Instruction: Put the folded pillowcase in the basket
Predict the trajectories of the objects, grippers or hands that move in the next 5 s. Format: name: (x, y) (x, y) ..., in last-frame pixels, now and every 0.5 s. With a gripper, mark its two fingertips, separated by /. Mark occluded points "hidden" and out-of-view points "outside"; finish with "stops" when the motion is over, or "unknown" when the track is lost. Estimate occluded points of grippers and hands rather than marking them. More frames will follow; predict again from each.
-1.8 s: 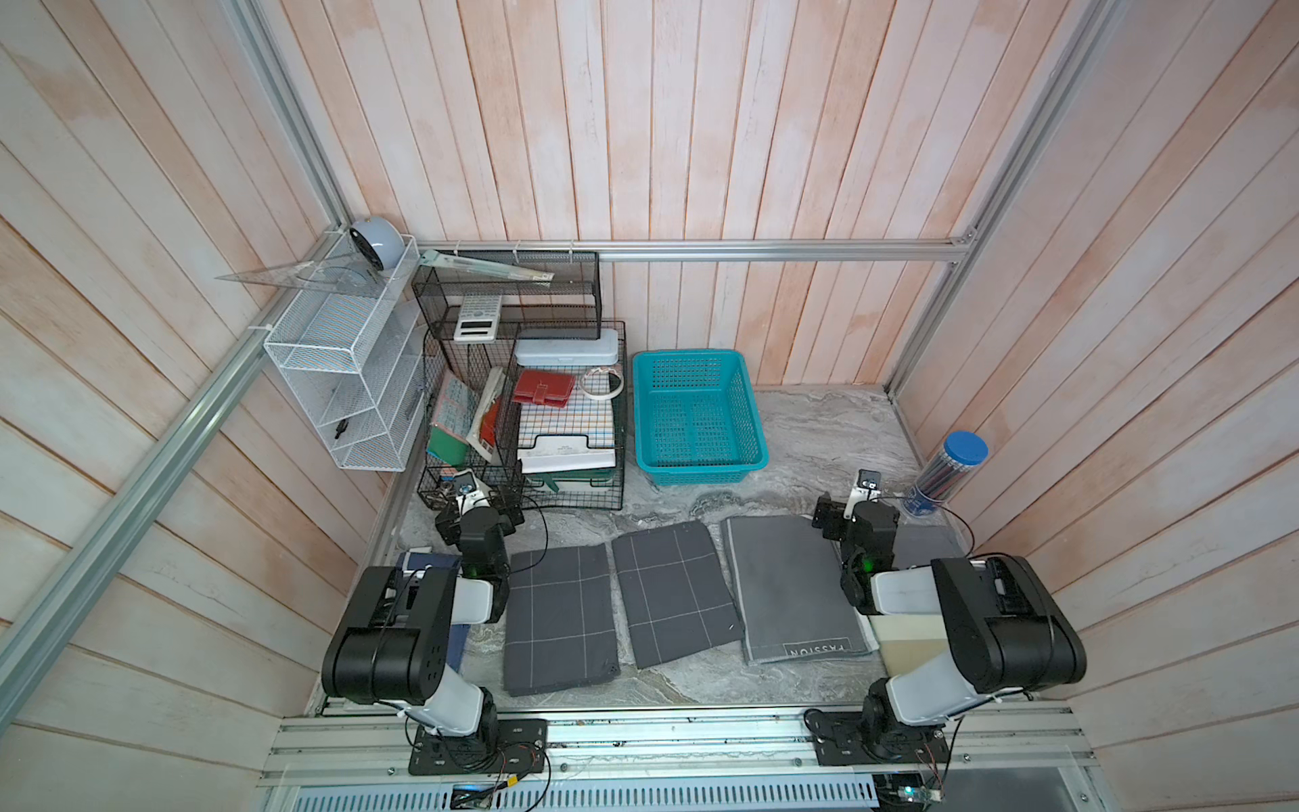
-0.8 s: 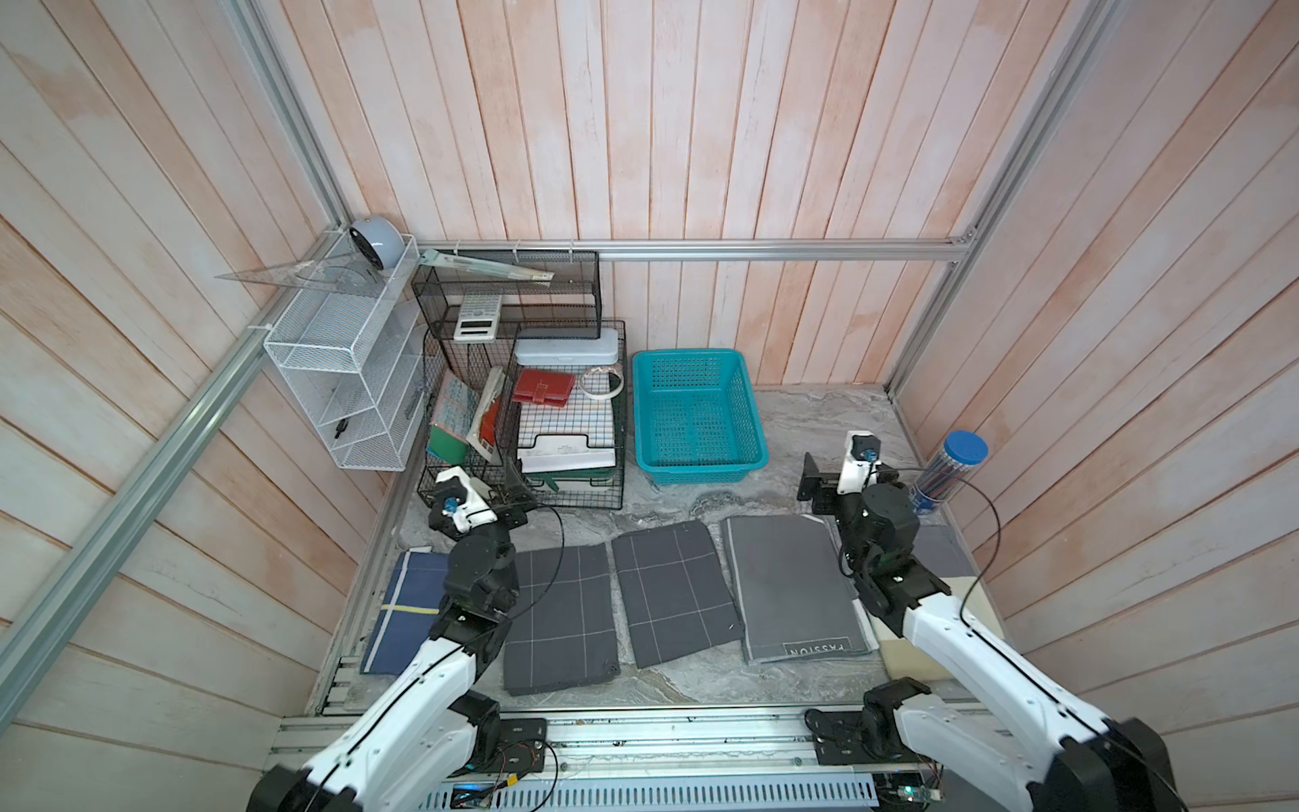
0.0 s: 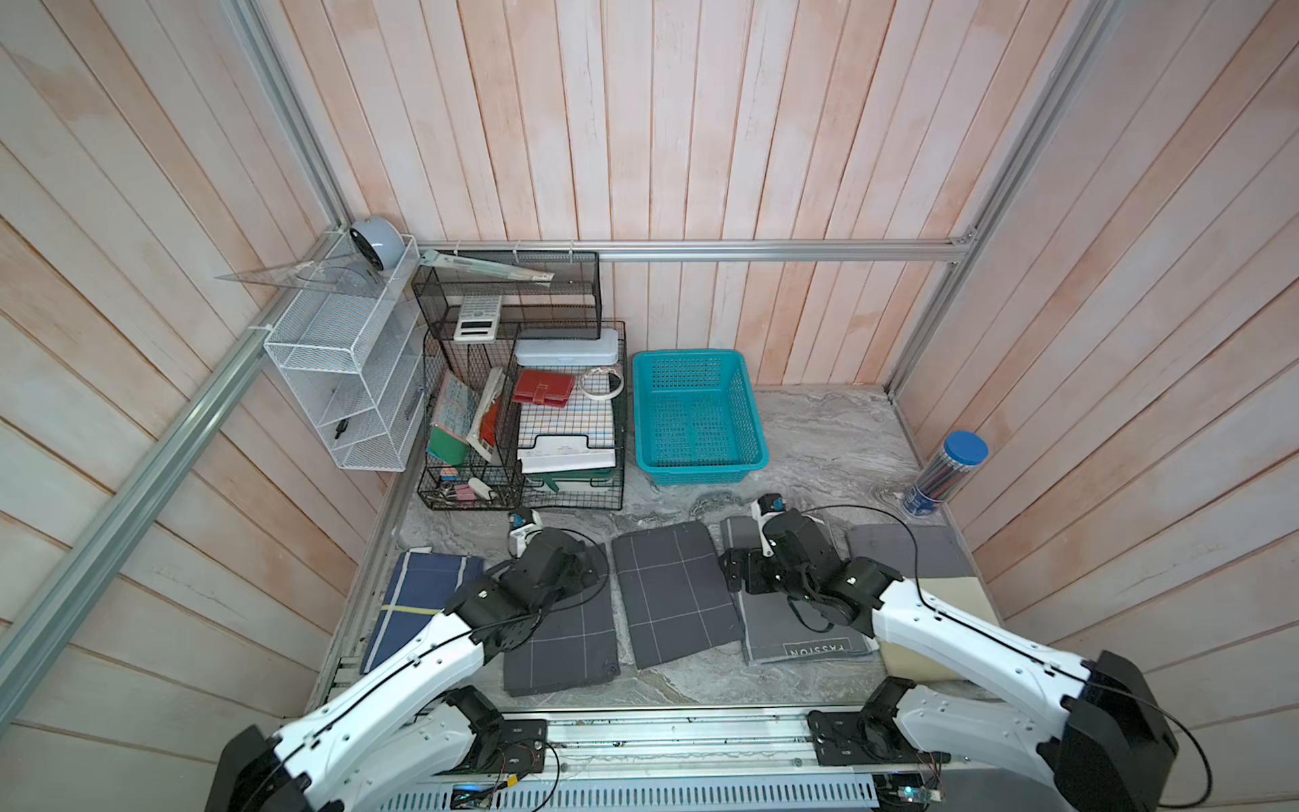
dark grey checked pillowcase: (676, 593) (676, 593) (669, 579) (672, 570) (672, 570) (672, 570) (672, 569) (682, 553) (701, 526) (716, 427) (713, 424)
robot's left gripper: (536, 573)/(586, 554) (545, 596)/(594, 572) (547, 597)/(595, 572) (595, 565)/(637, 548) (608, 565)/(645, 552) (613, 566)/(645, 556) (619, 570)/(645, 562) (638, 565)/(643, 564) (659, 522)/(663, 521) (677, 418)/(681, 417) (680, 407)/(684, 406)
robot's right gripper: (721, 560)/(767, 556) (647, 590)/(690, 577) (628, 566)/(670, 559) (677, 528)/(717, 527) (691, 555)/(722, 553) (694, 565)/(721, 563) (691, 559)/(715, 558) (694, 562)/(700, 562) (719, 520)/(725, 520) (735, 415)/(741, 416) (724, 408)/(729, 409)

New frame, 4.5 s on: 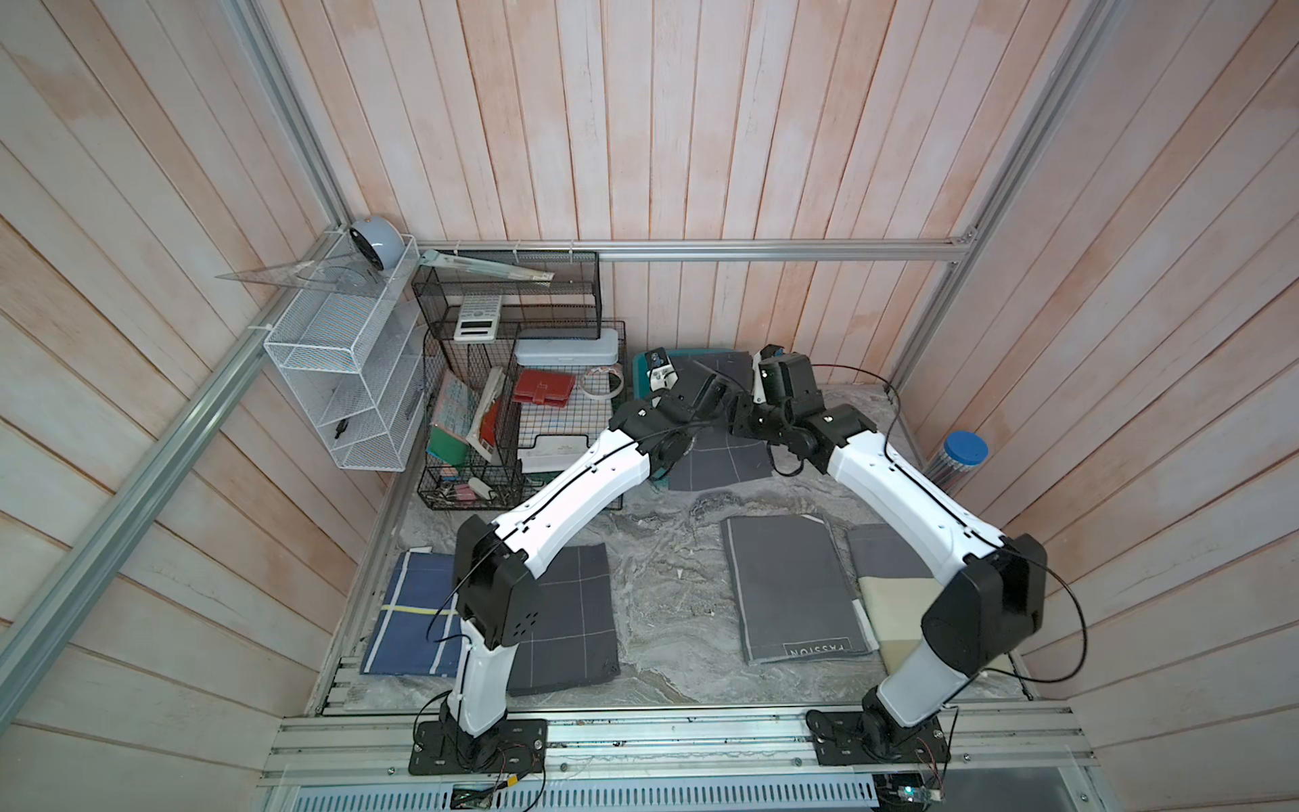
dark grey checked pillowcase: (717, 420) (713, 424) (712, 436) (714, 433) (712, 434) (708, 443) stops
robot's left gripper: (677, 415)/(682, 414) (680, 408)/(684, 407) (681, 437)/(685, 436) (685, 431)/(689, 430) (683, 427)/(687, 427) (677, 437)/(681, 436) (671, 434)/(698, 429) (658, 413)/(691, 405) (629, 442)/(665, 432) (615, 453)/(651, 442) (614, 456)/(650, 444)
robot's right gripper: (734, 413)/(740, 414) (722, 409)/(728, 410) (721, 449)/(726, 450) (726, 435)/(731, 436) (723, 430)/(728, 431) (718, 438)/(724, 439) (713, 421)/(733, 426) (712, 416)/(732, 420) (714, 434)/(731, 435) (724, 432)/(727, 432) (722, 428)/(746, 429)

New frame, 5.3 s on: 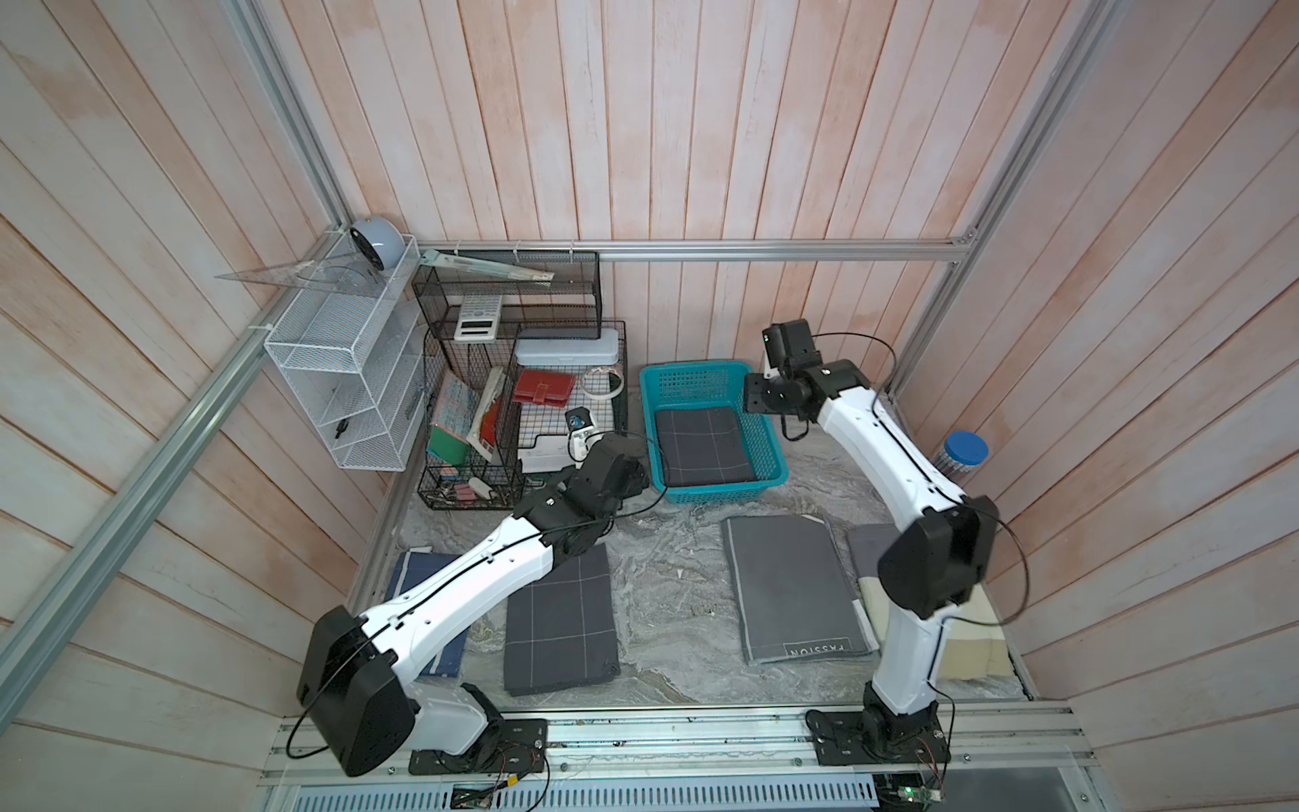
grey pillowcase with lettering: (794, 587) (794, 587) (781, 583) (733, 595) (727, 595) (718, 609) (718, 609) (720, 611) (731, 599) (729, 499) (721, 416)
robot's left gripper: (591, 466)/(633, 453) (556, 540)/(602, 526) (572, 556)/(618, 541) (567, 570)/(612, 553) (614, 578)/(659, 568) (620, 583)/(661, 573) (637, 603)/(672, 595) (656, 598)/(672, 594) (675, 584)/(679, 583) (682, 486)/(687, 485) (678, 396)/(683, 395)
robot's right gripper: (744, 397)/(773, 398) (765, 551)/(796, 550) (735, 575)/(775, 572) (698, 573)/(738, 566) (739, 587)/(780, 585) (746, 582)/(787, 586) (750, 585)/(786, 591) (732, 579)/(751, 581) (750, 572)/(753, 572) (769, 482)/(773, 482) (750, 398)/(753, 399)

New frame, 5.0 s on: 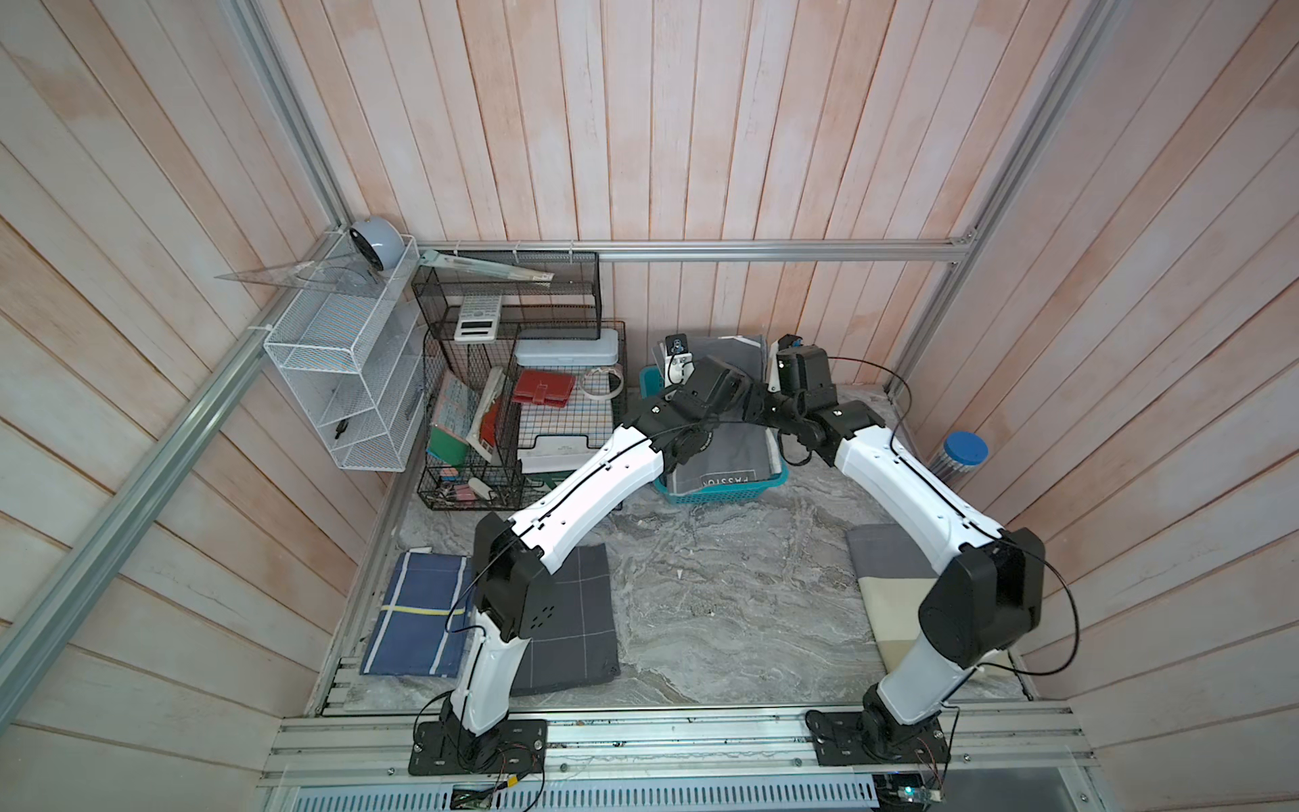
grey pillowcase with lettering: (721, 416) (716, 423) (714, 431) (712, 435) stops
beige and grey pillowcase: (928, 601) (928, 601) (928, 601) (928, 601) (928, 601) (928, 601) (928, 601) (928, 601) (912, 591) (876, 587) (833, 588)
robot's left gripper: (678, 396)/(683, 395) (674, 406)/(678, 405) (671, 422)/(675, 422) (672, 424)/(676, 424) (661, 417)/(683, 416) (655, 398)/(691, 396) (563, 550)/(606, 540) (563, 567)/(609, 551) (551, 570)/(600, 555) (555, 569)/(605, 555) (561, 564)/(610, 549)
robot's right gripper: (749, 398)/(753, 399) (739, 408)/(742, 409) (735, 421)/(738, 421) (732, 425)/(735, 426) (728, 421)/(746, 425) (750, 419)/(773, 424) (794, 528)/(824, 537) (852, 553)/(883, 576) (848, 565)/(886, 597) (766, 560)/(803, 578) (799, 543)/(839, 563)

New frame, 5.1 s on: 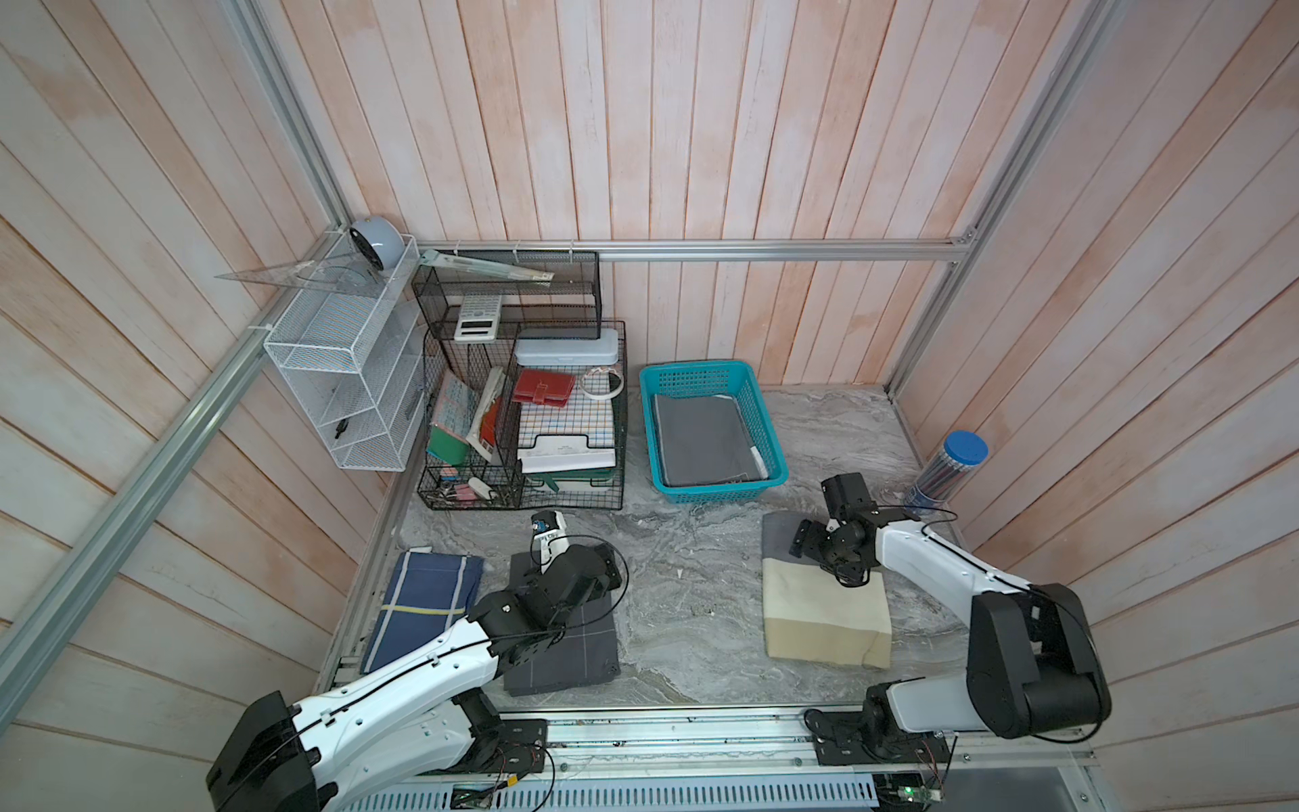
beige and grey pillowcase: (824, 589) (759, 589) (747, 596) (742, 595) (714, 593) (715, 593) (724, 599) (744, 575) (737, 487) (729, 424) (717, 422)
robot's left gripper: (561, 565)/(611, 550) (571, 577)/(620, 564) (635, 581)/(685, 577) (668, 590)/(717, 588) (632, 580)/(674, 569) (653, 586)/(684, 579) (676, 595)/(678, 595) (692, 568)/(695, 568) (686, 480)/(689, 479) (682, 418)/(684, 417) (670, 412)/(672, 411)
robot's right gripper: (795, 550)/(833, 569) (724, 561)/(762, 571) (745, 553)/(783, 569) (763, 581)/(799, 599) (745, 590)/(782, 604) (744, 585)/(769, 597) (757, 596)/(760, 597) (782, 571)/(785, 572) (777, 483)/(780, 484) (761, 419)/(764, 420) (742, 414)/(744, 415)

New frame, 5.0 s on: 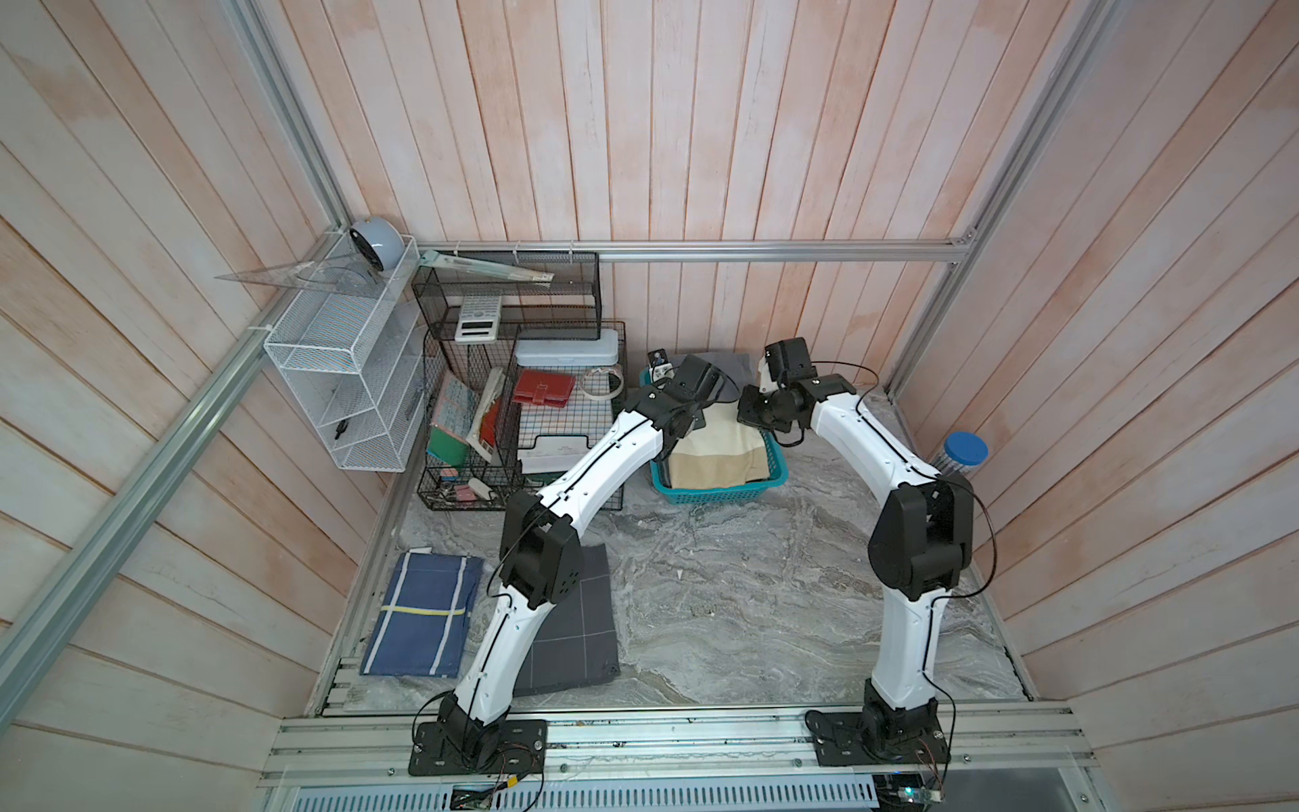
dark grey checked pillowcase: (560, 619) (560, 619) (560, 619) (560, 619) (560, 619) (560, 619) (560, 619) (560, 619) (571, 617) (623, 608) (654, 603)
robot's left gripper: (670, 412)/(672, 411) (669, 428)/(671, 427) (669, 429)/(671, 429) (655, 424)/(672, 419) (669, 418)/(699, 413) (568, 517)/(616, 507) (460, 556)/(515, 529) (404, 582)/(456, 546) (405, 585)/(457, 548) (438, 579)/(493, 545) (508, 576)/(560, 552)
robot's right gripper: (742, 414)/(744, 415) (737, 429)/(740, 430) (735, 427)/(738, 428) (734, 420)/(753, 425) (730, 412)/(751, 417) (730, 495)/(766, 497) (678, 590)/(717, 576) (590, 615)/(624, 586) (570, 633)/(599, 599) (652, 618)/(686, 595) (651, 599)/(688, 581)

